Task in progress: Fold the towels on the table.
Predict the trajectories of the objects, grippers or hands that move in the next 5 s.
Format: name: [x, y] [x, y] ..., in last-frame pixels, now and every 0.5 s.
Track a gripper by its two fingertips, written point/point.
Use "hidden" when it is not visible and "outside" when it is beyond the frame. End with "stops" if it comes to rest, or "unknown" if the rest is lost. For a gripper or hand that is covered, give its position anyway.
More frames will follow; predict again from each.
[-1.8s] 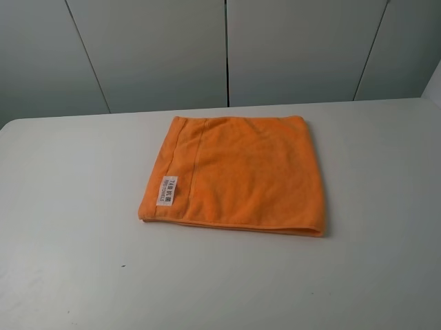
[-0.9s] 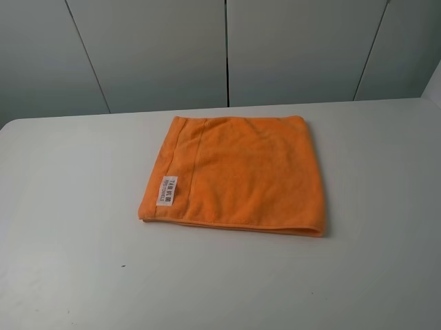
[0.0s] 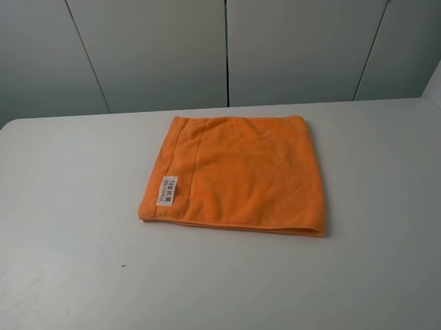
left gripper: outside outside outside outside [68, 108]/[65, 120] [125, 133]/[118, 141] [143, 174]/[137, 181] [147, 185]/[142, 199] [148, 185]/[140, 211] [148, 183]/[138, 211] [149, 185]/[140, 215]
right gripper: outside outside outside outside outside [320, 202]/[327, 210] [308, 214]/[312, 221] [307, 221]/[309, 239] [303, 220]/[308, 255] [301, 222]/[307, 260] [302, 224]/[308, 262]

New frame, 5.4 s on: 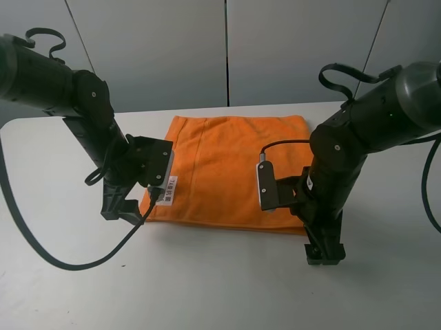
orange towel: [236, 173] [236, 173] [236, 173] [236, 173] [236, 173] [237, 172] [238, 172] [237, 173] [235, 174] [227, 169] [225, 161]
left gripper: [152, 190]/[143, 222] [156, 194]/[145, 230] [160, 198]/[146, 235] [163, 202]/[149, 240] [165, 201]/[152, 238] [166, 199]/[156, 235] [166, 197]/[158, 228] [162, 201]/[159, 216] [158, 204]/[158, 211] [151, 195]/[150, 202] [145, 173]/[144, 179]
right gripper: [301, 223]/[307, 261] [299, 222]/[305, 261] [297, 221]/[303, 260] [296, 221]/[302, 260] [295, 220]/[300, 260] [293, 220]/[298, 259] [292, 220]/[295, 254] [290, 221]/[292, 237] [289, 217]/[289, 224] [288, 198]/[288, 204] [292, 178]/[292, 184]

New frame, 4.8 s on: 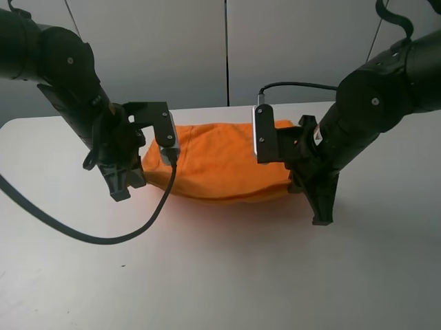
orange towel: [224, 163] [226, 157] [222, 151] [220, 151] [222, 147] [224, 146] stops
left gripper: [145, 177]/[145, 184] [143, 165]/[142, 170] [140, 139]/[139, 144] [145, 131]/[144, 137] [152, 126]/[150, 132] [155, 128]/[153, 133] [156, 128]/[153, 133] [155, 125]/[154, 138] [155, 122]/[155, 143] [154, 123]/[150, 147] [152, 129]/[135, 144]
right gripper: [289, 184]/[289, 190] [296, 164]/[297, 170] [289, 126]/[290, 133] [282, 125]/[284, 132] [283, 118]/[285, 124] [283, 117]/[285, 122] [282, 112]/[283, 118] [281, 110]/[284, 123] [281, 108]/[287, 130] [282, 105]/[292, 129] [285, 103]/[304, 117]

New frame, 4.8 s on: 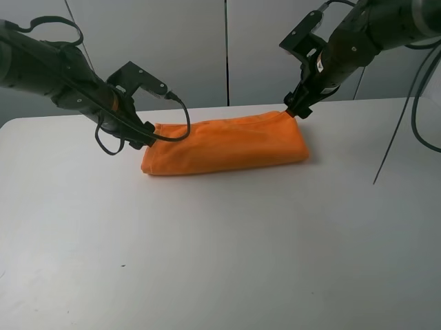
orange towel: [227, 144] [227, 144] [227, 145] [227, 146] [227, 146] [227, 147] [223, 151] [220, 158] [215, 161] [204, 160] [196, 159]
left gripper: [153, 127]/[141, 146] [150, 132]/[124, 140] [151, 145]/[118, 145] [155, 160]/[123, 161] [156, 161]/[124, 161] [156, 162]/[124, 162] [154, 167]/[122, 165] [148, 181]/[117, 174] stops
right gripper: [286, 100]/[300, 117] [283, 109]/[311, 116] [279, 122]/[315, 124] [279, 134]/[314, 138] [278, 133]/[313, 142] [258, 135]/[296, 144] [262, 145]/[277, 146] [263, 143]/[270, 142] [253, 142]/[259, 141] [226, 139]/[232, 138] [208, 137]/[214, 136]

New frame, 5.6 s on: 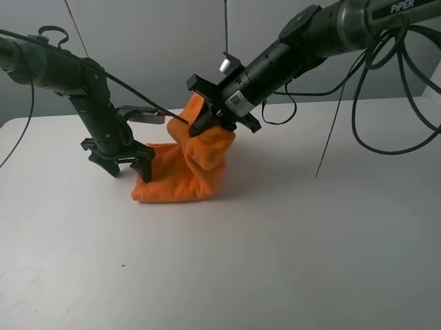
orange towel: [188, 157] [185, 160] [182, 162] [178, 163] [173, 164] [172, 167] stops
left gripper: [147, 182]/[116, 177] [131, 146]/[95, 140] [114, 109]/[73, 104] [99, 77]/[54, 71] [90, 63]/[41, 58] [79, 53]/[28, 48] [28, 60]/[0, 55] outside outside outside outside
right gripper: [190, 135]/[196, 134] [187, 139]/[194, 137] [185, 142]/[191, 140] [173, 140]/[185, 143] [127, 124]/[161, 147] [91, 141]/[133, 161] [187, 99]/[236, 107] [306, 84]/[366, 78] outside outside outside

